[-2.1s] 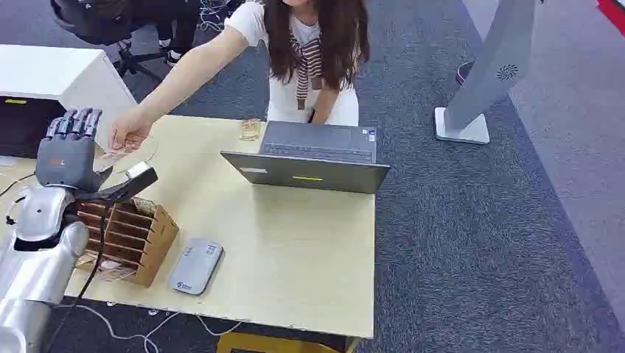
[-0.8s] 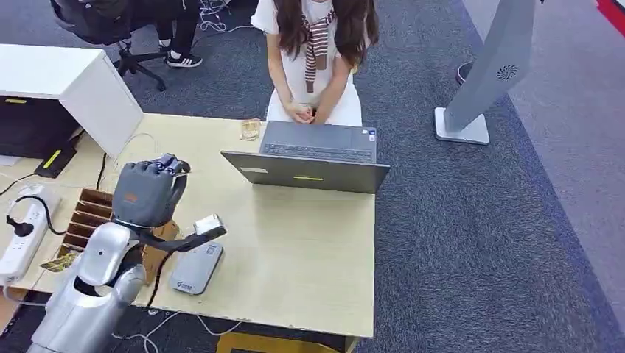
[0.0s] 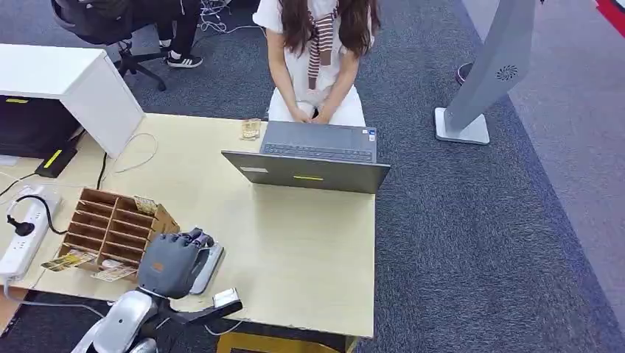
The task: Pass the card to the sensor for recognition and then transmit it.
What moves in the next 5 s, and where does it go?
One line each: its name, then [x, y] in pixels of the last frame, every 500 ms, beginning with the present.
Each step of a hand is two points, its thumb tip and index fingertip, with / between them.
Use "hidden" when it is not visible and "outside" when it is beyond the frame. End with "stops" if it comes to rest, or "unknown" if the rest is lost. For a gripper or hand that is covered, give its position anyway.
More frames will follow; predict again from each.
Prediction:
pink card: [203, 248] [186, 256] [186, 256] [188, 257] [187, 236] [168, 166] [142, 109] [168, 111] [218, 117] [239, 124] [252, 128]
robot hand: [206, 253]/[210, 241] [186, 261]/[188, 251] [184, 260]/[186, 250] [183, 261]/[186, 250] [180, 241]/[183, 230] [160, 174]/[161, 161] [133, 117]/[132, 99] [137, 125]/[131, 88] [148, 172]/[139, 113] [151, 255]/[154, 197] [146, 302]/[153, 245]
human hand on the left: [311, 119]/[307, 124] [310, 119]/[306, 124] [310, 119]/[306, 124] [310, 119]/[306, 124] [309, 113]/[306, 118] [249, 104]/[251, 110] [148, 103]/[153, 111] [159, 107]/[160, 116] [225, 115]/[221, 122] [282, 113]/[278, 120] [316, 115]/[312, 121]

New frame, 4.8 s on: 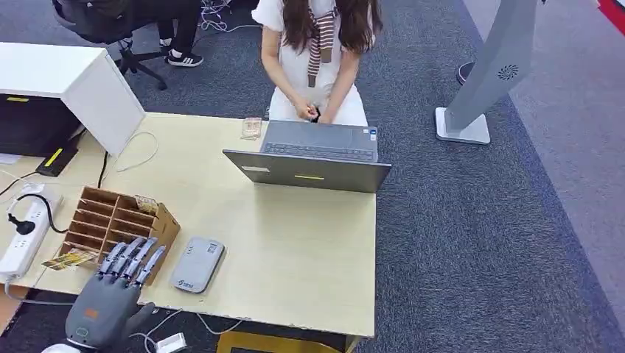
pink card: hidden [114, 273] [114, 273] [114, 273] [114, 273] [114, 273] [114, 273] [117, 271] [120, 269] [119, 257] [113, 206]
robot hand: [152, 305]/[163, 248] [138, 298]/[137, 240] [127, 293]/[120, 236] [124, 292]/[116, 236] [127, 288]/[118, 234] [127, 287]/[118, 232] [121, 288]/[112, 233] [115, 279]/[114, 256] [115, 272]/[114, 260] [111, 262]/[110, 252] [105, 211]/[104, 201]
human hand on the left: [316, 112]/[312, 119] [316, 118]/[311, 123] [315, 121]/[311, 125] [315, 121]/[311, 125] [315, 121]/[311, 125] [315, 121]/[311, 125] [315, 121]/[311, 125] [315, 121]/[311, 125] [315, 121]/[311, 125] [315, 121]/[311, 125] [269, 105]/[274, 115]

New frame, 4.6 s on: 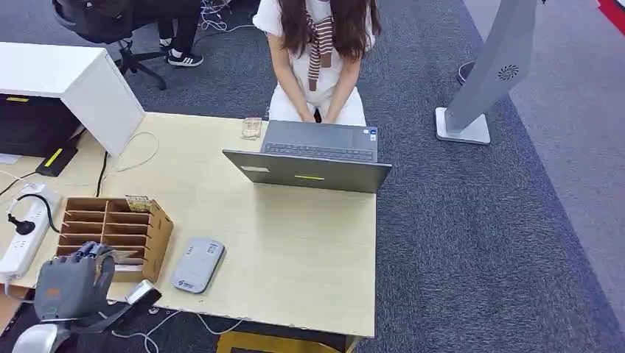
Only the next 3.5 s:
pink card: [118, 255] [111, 194] [104, 133] [139, 121] [174, 109] [209, 97] [241, 125] [246, 126]
robot hand: [109, 259]/[109, 250] [103, 199]/[103, 189] [98, 139]/[97, 128] [115, 143]/[108, 116] [132, 146]/[119, 104] [149, 149]/[131, 92] [92, 218]/[8, 172] outside
human hand on the left: [315, 121]/[311, 125] [257, 101]/[265, 112] [198, 82]/[220, 99] [200, 86]/[212, 100] [202, 90]/[205, 100] [203, 94]/[197, 100] [235, 112]/[231, 116] [240, 116]/[235, 117]

